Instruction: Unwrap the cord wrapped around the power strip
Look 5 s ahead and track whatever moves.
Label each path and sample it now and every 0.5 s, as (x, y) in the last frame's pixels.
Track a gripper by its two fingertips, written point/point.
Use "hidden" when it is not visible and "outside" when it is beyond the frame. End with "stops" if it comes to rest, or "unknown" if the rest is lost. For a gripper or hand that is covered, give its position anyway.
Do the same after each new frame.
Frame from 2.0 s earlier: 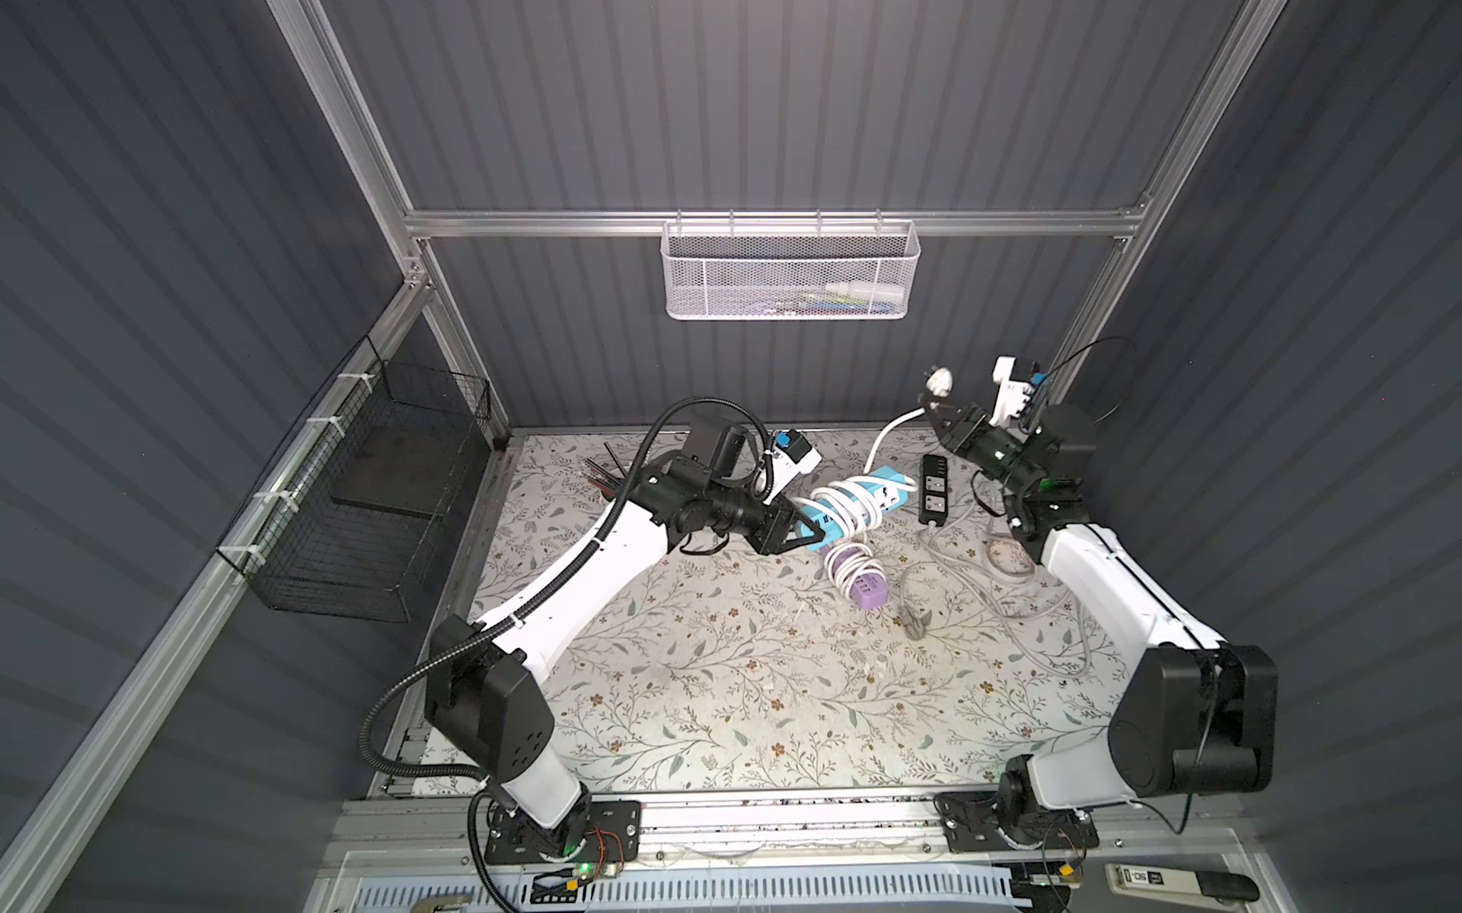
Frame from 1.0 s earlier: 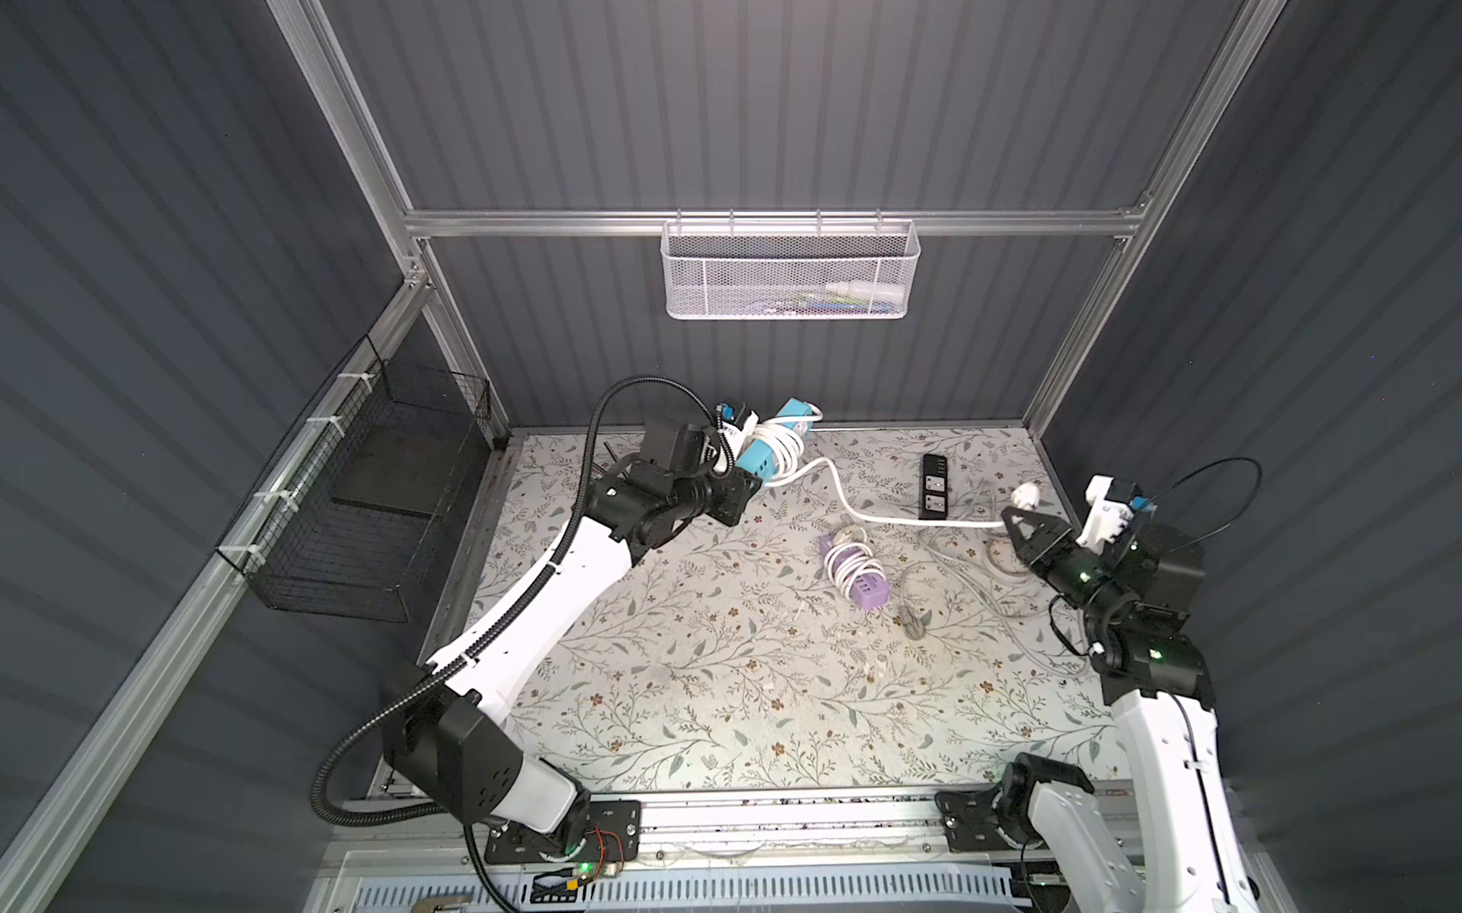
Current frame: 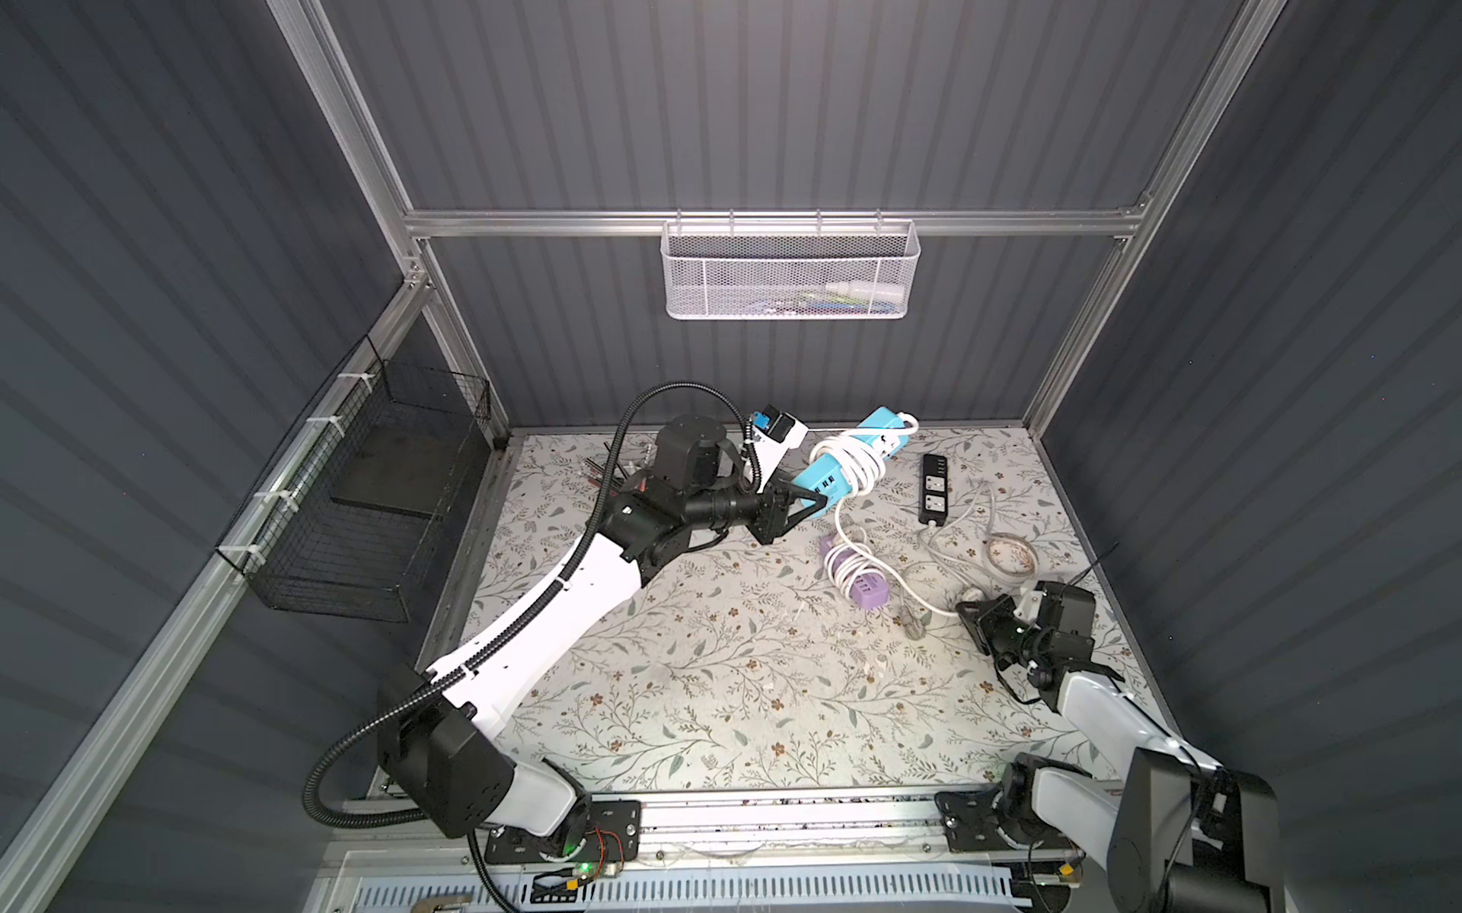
blue power strip: (852, 459) (870, 464) (878, 461) (876, 453) (881, 456) (888, 454) (887, 445) (896, 458) (887, 467) (869, 472) (869, 456)
white cord with plug: (859, 488) (876, 491) (879, 485) (876, 475) (881, 477) (886, 475) (883, 473) (899, 481) (900, 477) (894, 469) (886, 466)
robot's left gripper: (810, 488)/(823, 500) (834, 495)/(846, 506) (836, 484)/(849, 495) (832, 488)/(845, 498) (838, 485)/(852, 493) (845, 485)/(857, 493) (844, 472)/(857, 479) (851, 487)/(861, 494) (845, 513)/(856, 519) (825, 492)/(837, 498) (830, 486)/(842, 492)
robot's right gripper: (959, 604)/(962, 610) (957, 591)/(970, 619) (921, 534)/(953, 542) (851, 530)/(899, 497) (857, 500)/(912, 470) (869, 476)/(892, 464) (887, 485)/(889, 484) (911, 449)/(912, 448) (958, 392)/(959, 392) (996, 465)/(998, 464) (994, 473)/(996, 473)

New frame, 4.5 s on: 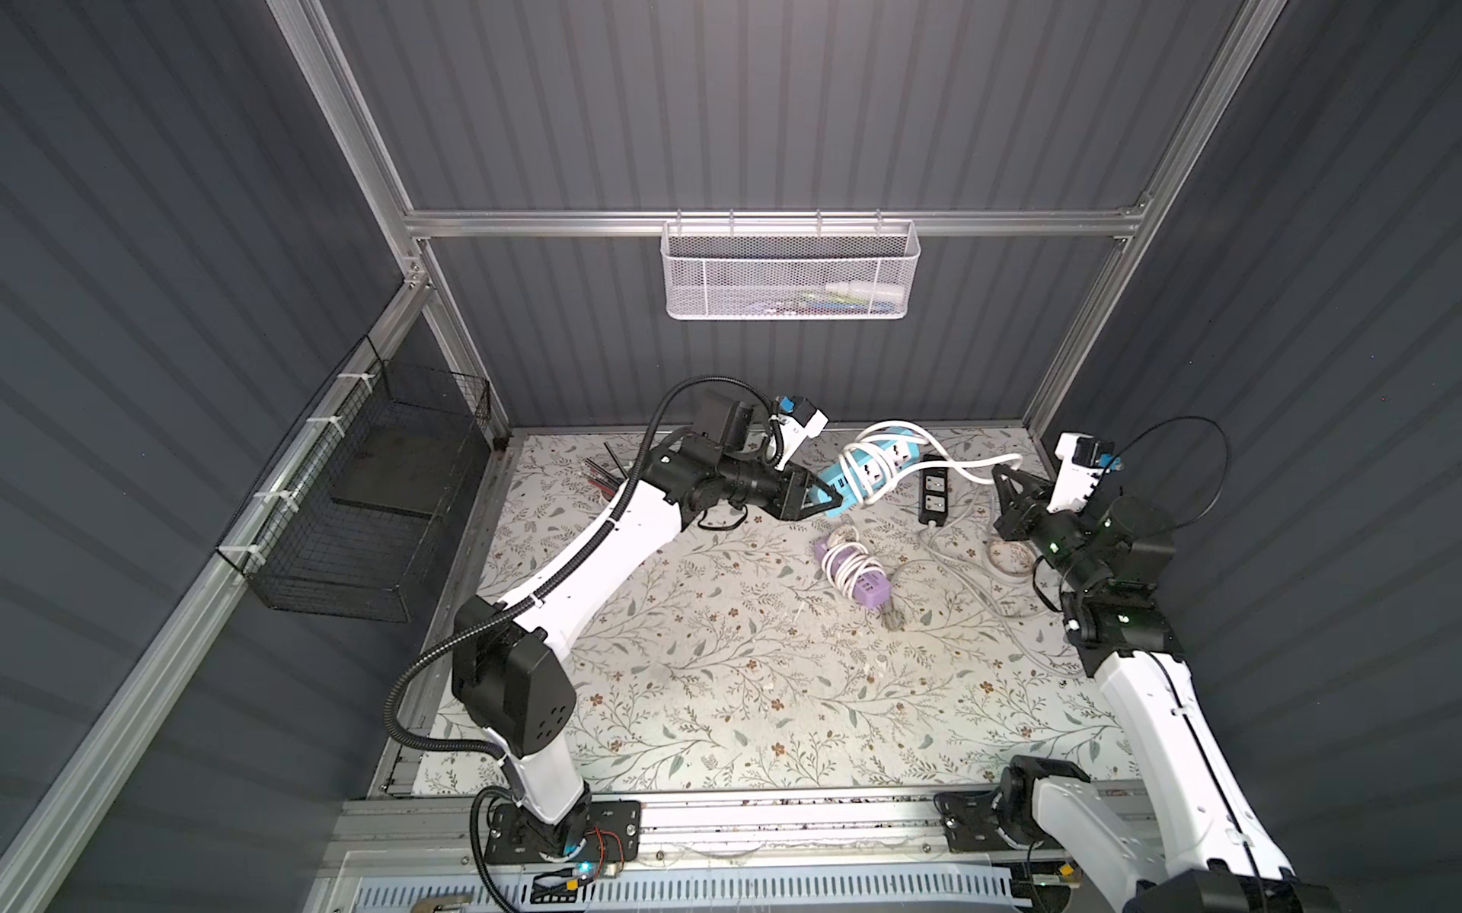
blue power strip: (868, 472) (869, 455) (870, 437) (893, 474) (872, 490) (846, 455) (841, 422) (836, 427) (833, 428) (841, 435) (852, 449)
white cord with plug: (893, 468) (886, 466) (879, 464) (893, 467) (906, 465) (904, 469) (886, 472) (888, 482) (889, 490) (895, 504) (886, 525)
robot's left gripper: (826, 493)/(838, 499) (830, 485)/(841, 492) (825, 465)/(836, 472) (856, 500)/(864, 508) (838, 521)/(849, 525) (800, 473)/(813, 478) (806, 456)/(818, 462) (801, 462)/(814, 469) (797, 459)/(810, 466) (808, 467)/(821, 474) (818, 480)/(830, 486)
robot's right gripper: (997, 468)/(999, 468) (994, 473)/(996, 473) (939, 515)/(940, 515) (912, 429)/(914, 429) (999, 383)/(1001, 383) (1015, 477)/(1017, 477) (978, 529)/(979, 530) (992, 554)/(993, 556) (990, 587)/(991, 588) (1000, 586)/(1008, 606) (988, 538)/(1022, 568)

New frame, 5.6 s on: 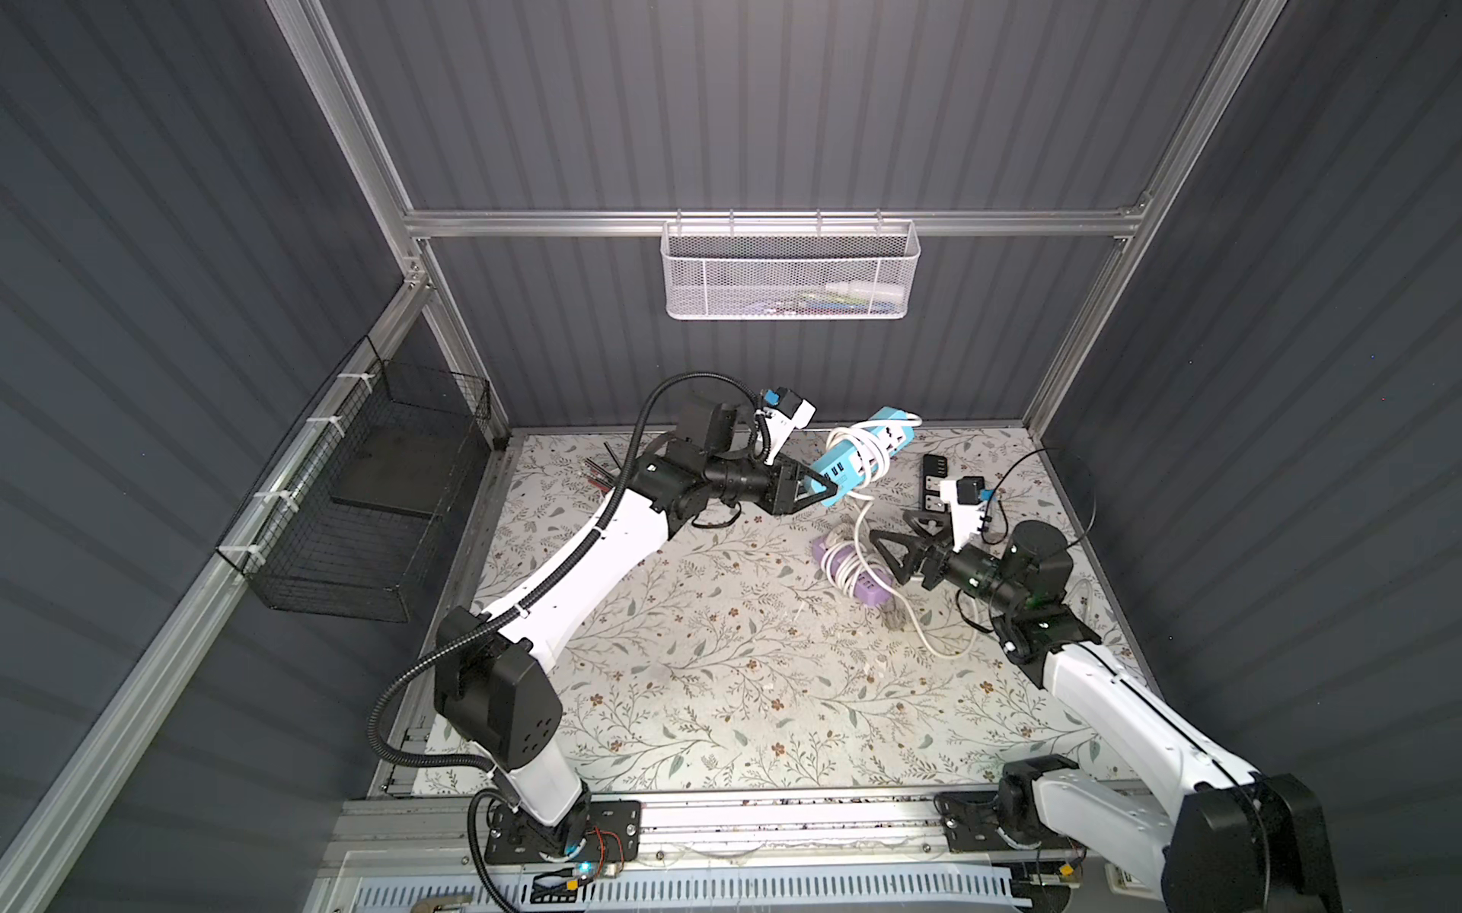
blue power strip: (861, 456) (871, 456) (875, 454) (877, 451) (880, 459) (882, 468) (885, 458) (891, 445) (892, 477) (856, 460) (872, 445)
white cord with plug: (884, 530) (889, 530) (891, 530) (893, 528) (904, 517) (916, 507) (917, 517) (911, 530) (934, 490) (953, 492) (933, 510)
robot's left gripper: (825, 485)/(837, 490) (832, 487)/(842, 492) (835, 485)/(845, 490) (837, 479)/(847, 485) (839, 484)/(849, 489) (843, 494)/(853, 498) (825, 477)/(836, 481) (848, 477)/(857, 482) (855, 510)/(865, 514) (819, 483)/(830, 486) (825, 463)/(836, 467)
robot's right gripper: (872, 534)/(903, 513) (864, 513)/(894, 489) (863, 489)/(874, 479) (867, 483)/(868, 481) (894, 462)/(896, 461) (961, 401)/(964, 400) (995, 482)/(997, 482) (954, 495)/(956, 496) (999, 388)/(1001, 389) (1040, 469)/(1042, 470) (1000, 524)/(1002, 525)

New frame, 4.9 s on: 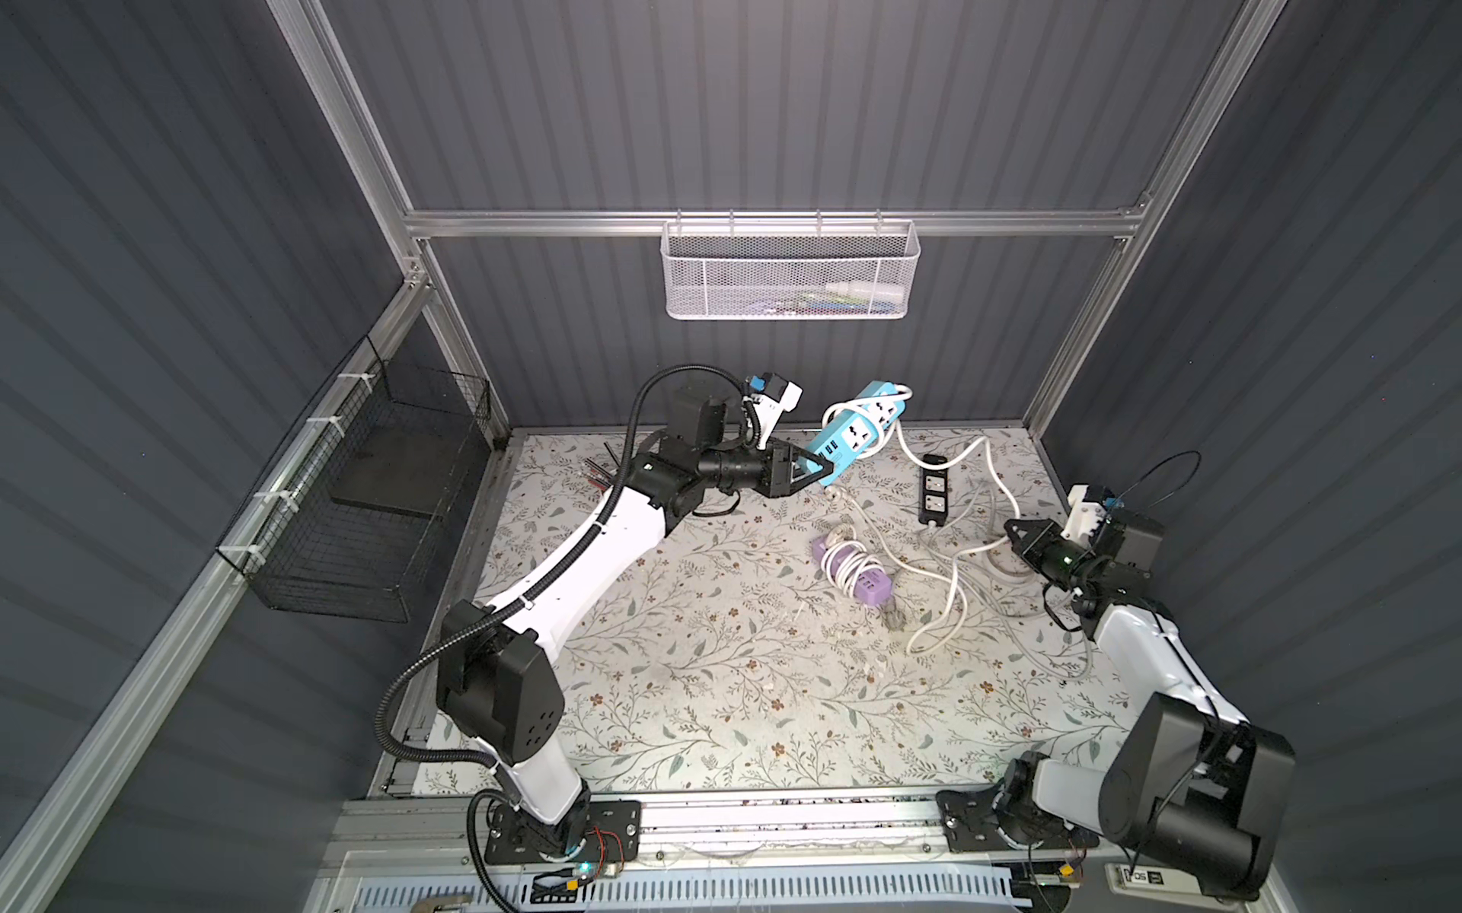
blue power strip: (854, 434) (918, 474) (863, 513) (774, 424) (732, 386) (723, 372) (776, 398) (828, 425) (838, 427) (848, 425) (855, 423)
white cord with plug: (934, 507) (928, 517) (959, 471) (940, 502) (923, 503) (915, 508) (927, 527) (938, 547) stops
robot's left gripper: (819, 463)/(830, 467) (870, 498)/(879, 504) (828, 543)/(839, 545) (749, 458)/(764, 459) (713, 414)/(731, 416) (689, 402)/(707, 403) (725, 420)/(740, 422) (796, 455)/(809, 460) (804, 458)/(818, 463) (815, 456)/(826, 459) (822, 452)/(832, 453)
robot's right gripper: (1010, 523)/(1011, 524) (972, 477)/(974, 478) (1057, 396)/(1058, 397) (1067, 499)/(1069, 501) (1044, 548)/(1045, 550) (1076, 578)/(1078, 581) (1091, 615)/(1093, 618) (1081, 583)/(1102, 623) (998, 499)/(1036, 518) (876, 482)/(907, 462) (850, 459)/(878, 434)

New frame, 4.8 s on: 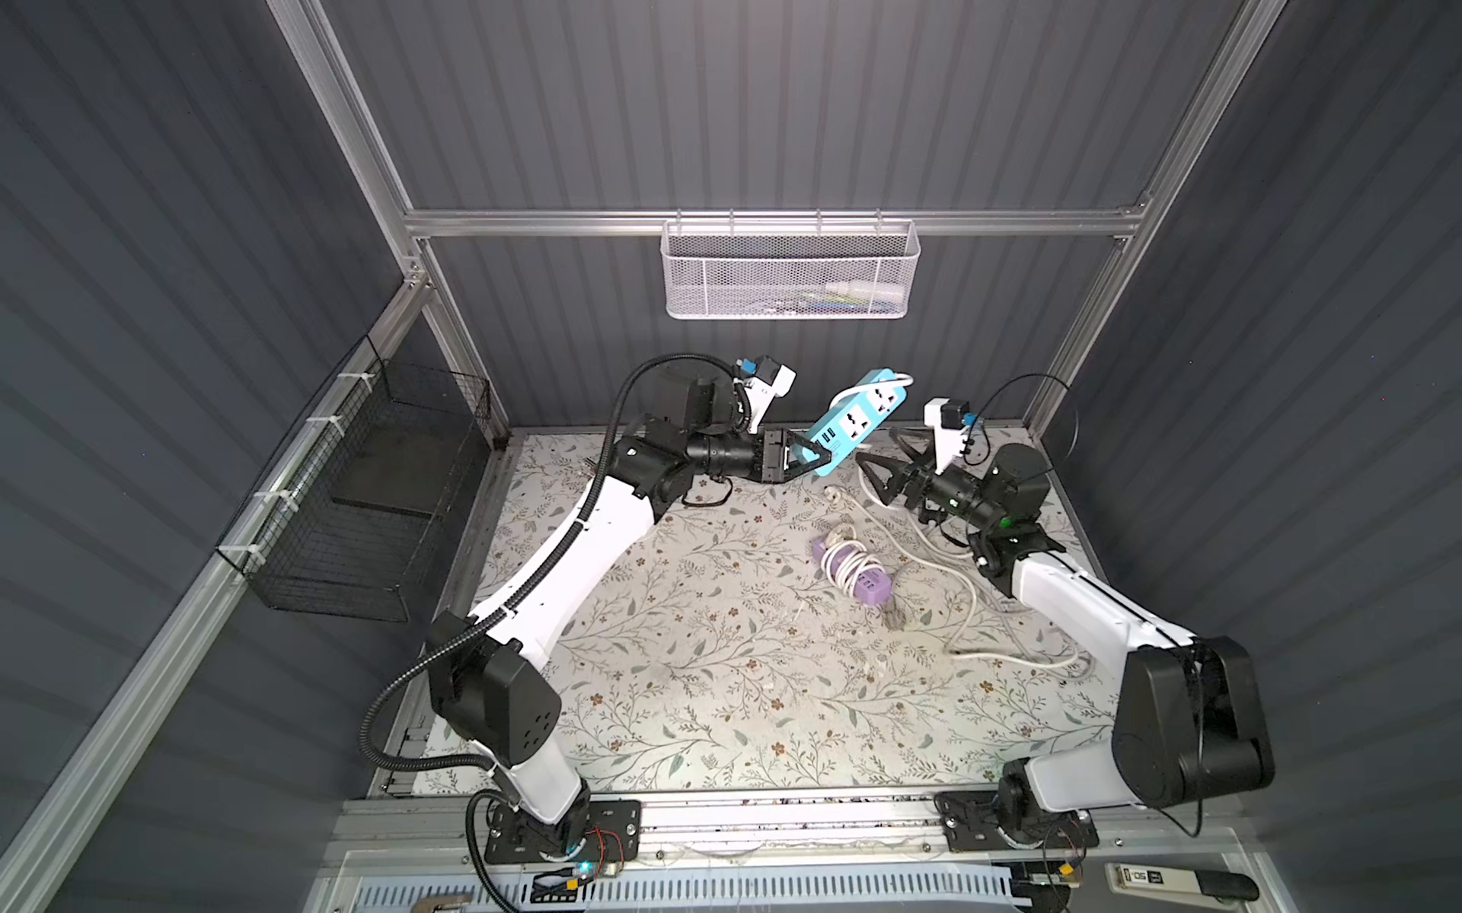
blue power strip: (854, 422) (857, 426) (860, 429) (858, 431) (851, 431) (845, 433) (847, 441) (841, 451) (812, 468) (795, 496) (801, 507)
white cord with plug: (939, 555) (941, 555) (942, 555) (948, 555) (958, 558) (965, 561) (958, 569) (952, 575) (948, 575) (949, 576) (962, 581)
robot's left gripper: (819, 456)/(830, 458) (825, 454)/(835, 454) (829, 452)/(838, 452) (824, 492)/(833, 492) (808, 481)/(818, 481) (810, 460)/(821, 461) (821, 470)/(831, 471) (806, 470)/(819, 471) (780, 485)/(795, 490) (759, 508)/(774, 515) (762, 524)/(776, 530)
robot's right gripper: (859, 458)/(889, 432) (854, 444)/(867, 432) (860, 436)/(861, 435) (904, 385)/(906, 384) (1010, 438)/(1012, 438) (983, 522)/(985, 523) (951, 535)/(952, 536) (945, 515)/(984, 530) (889, 518)/(937, 496) (819, 545)/(852, 487) (803, 532)/(827, 475)

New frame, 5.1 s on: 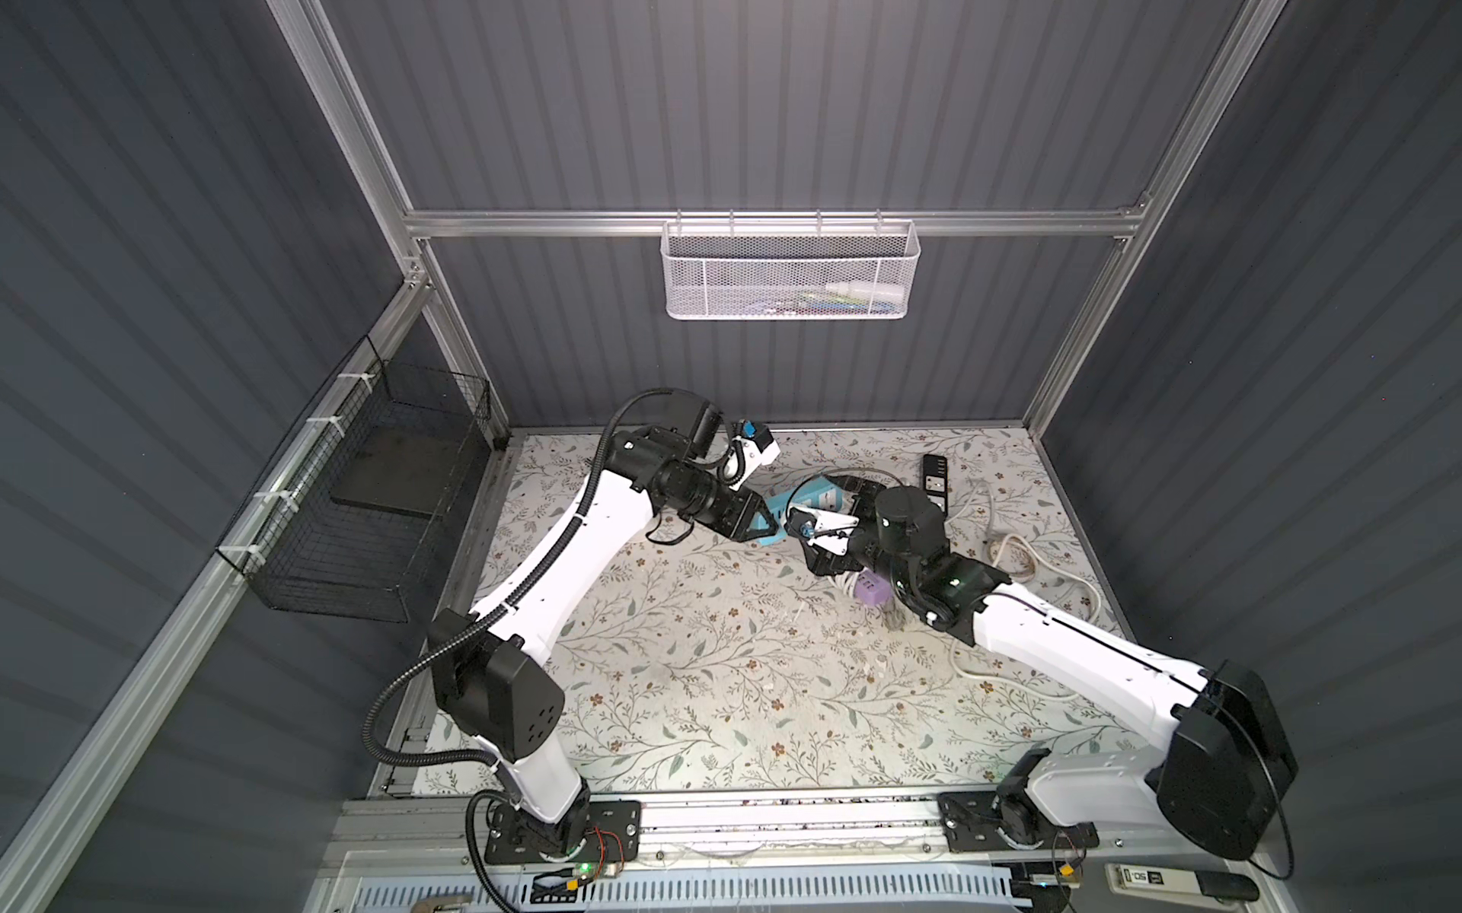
blue power strip: (802, 509) (806, 520) (817, 504) (849, 489) (888, 474) (906, 488) (916, 489) (911, 498) stops
robot's left gripper: (762, 525)/(776, 532) (765, 516)/(778, 522) (763, 504)/(789, 517) (710, 436)/(761, 452) (704, 436)/(757, 451) (702, 442)/(755, 457) (705, 439)/(757, 454) (712, 442)/(764, 459) (722, 452)/(773, 466) (799, 611)/(847, 616) (844, 624)/(876, 608)
robot's right gripper: (800, 530)/(823, 473) (799, 521)/(807, 498) (802, 519)/(814, 493) (847, 510)/(866, 491) (880, 482)/(902, 478) (896, 493)/(918, 494) (912, 492)/(934, 494) (903, 497)/(941, 501) (899, 459)/(948, 462) (906, 490)/(958, 490) (912, 490)/(967, 487)

